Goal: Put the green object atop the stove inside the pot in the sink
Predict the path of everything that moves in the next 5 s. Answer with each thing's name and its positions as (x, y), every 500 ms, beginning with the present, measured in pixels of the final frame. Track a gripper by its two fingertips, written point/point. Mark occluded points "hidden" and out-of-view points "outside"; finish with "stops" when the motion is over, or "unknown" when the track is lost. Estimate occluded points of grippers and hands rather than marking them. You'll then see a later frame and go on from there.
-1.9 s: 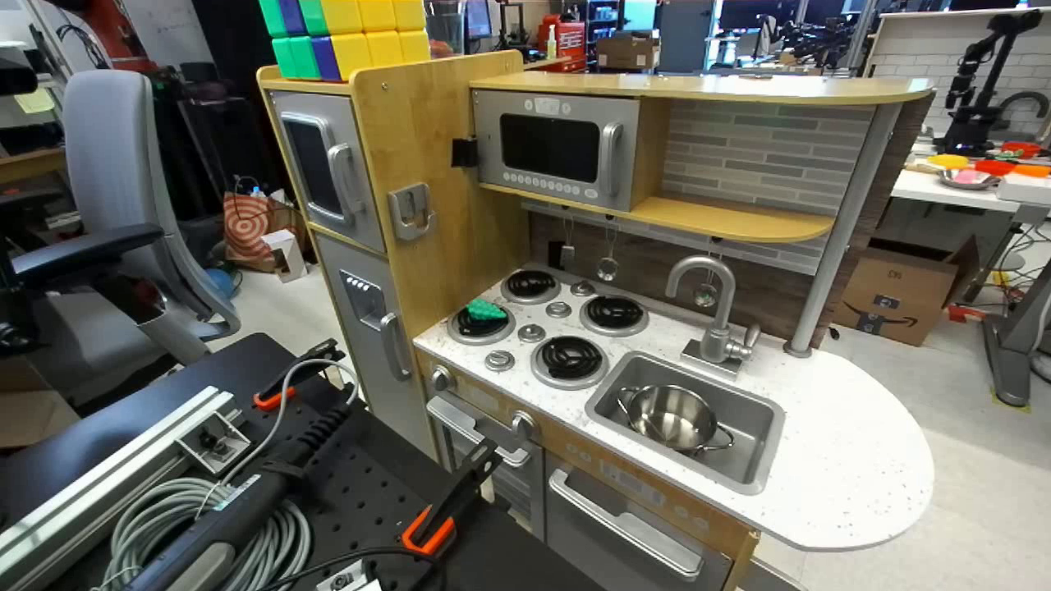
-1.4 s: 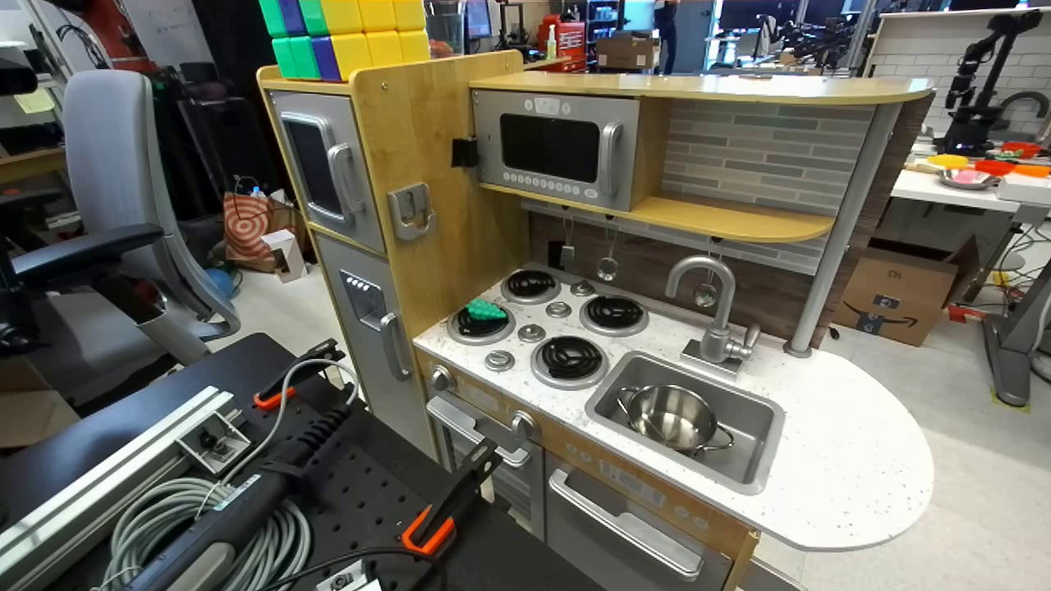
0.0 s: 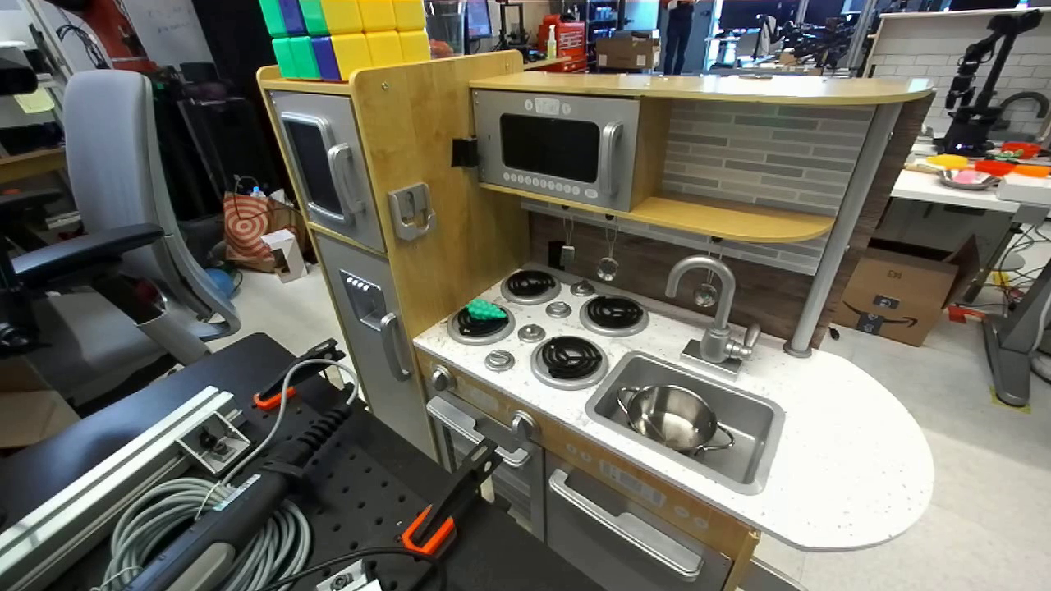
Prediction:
gripper: outside outside outside outside/(300, 3) outside/(275, 26) (428, 0)/(264, 20) outside/(337, 38) (464, 115)/(382, 147) (512, 196)/(444, 211) (532, 218)/(469, 230) (512, 219)/(458, 243)

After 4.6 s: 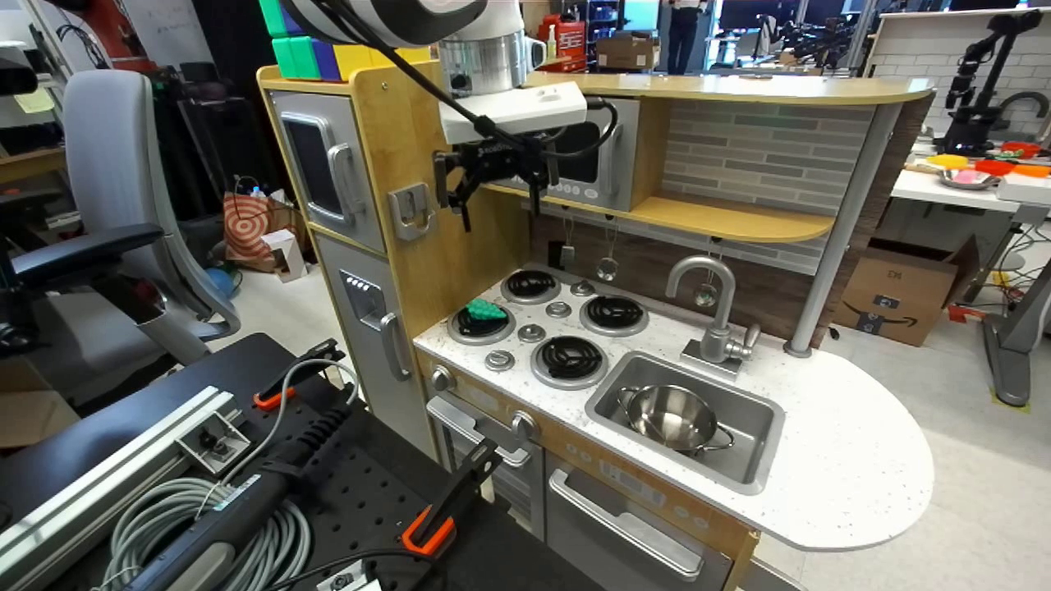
gripper: (534, 214)/(472, 229) (496, 231)/(445, 254) (503, 258)/(457, 277) (522, 268)/(478, 285) (529, 287)/(485, 304) (522, 290)/(480, 306) (525, 293)/(491, 319) (513, 298)/(485, 326) (509, 282)/(483, 310) (505, 289)/(481, 316) (500, 303)/(486, 319)

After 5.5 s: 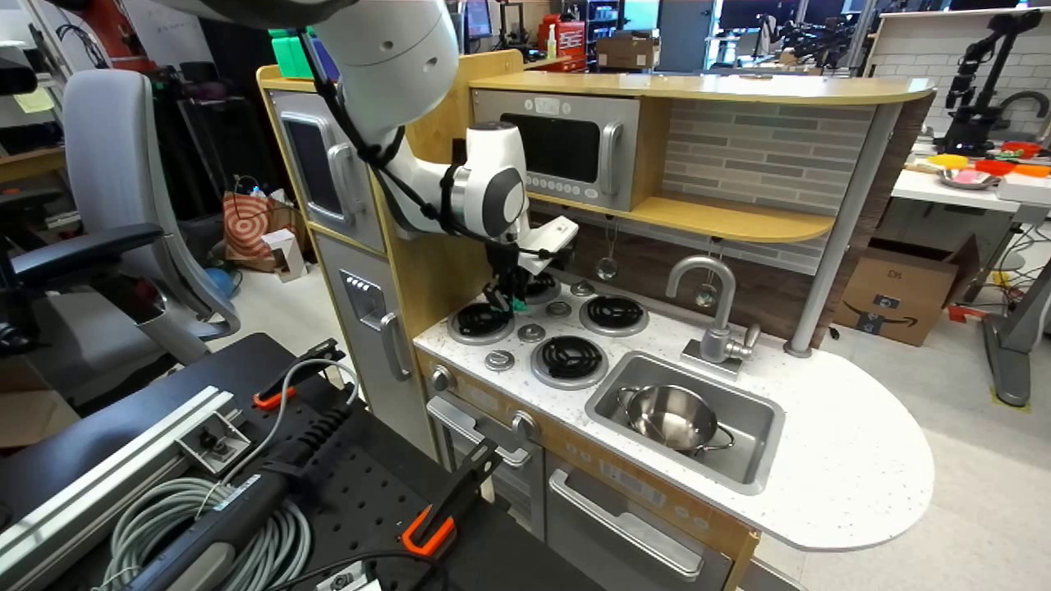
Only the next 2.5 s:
green toy grape bunch: (509, 300) (564, 346) (619, 392) (665, 427) stops
gripper: (520, 304)/(510, 315) (630, 332)/(615, 344) (694, 384)/(674, 394) (685, 410)/(663, 415) (686, 404)/(644, 411) (697, 367)/(647, 385)

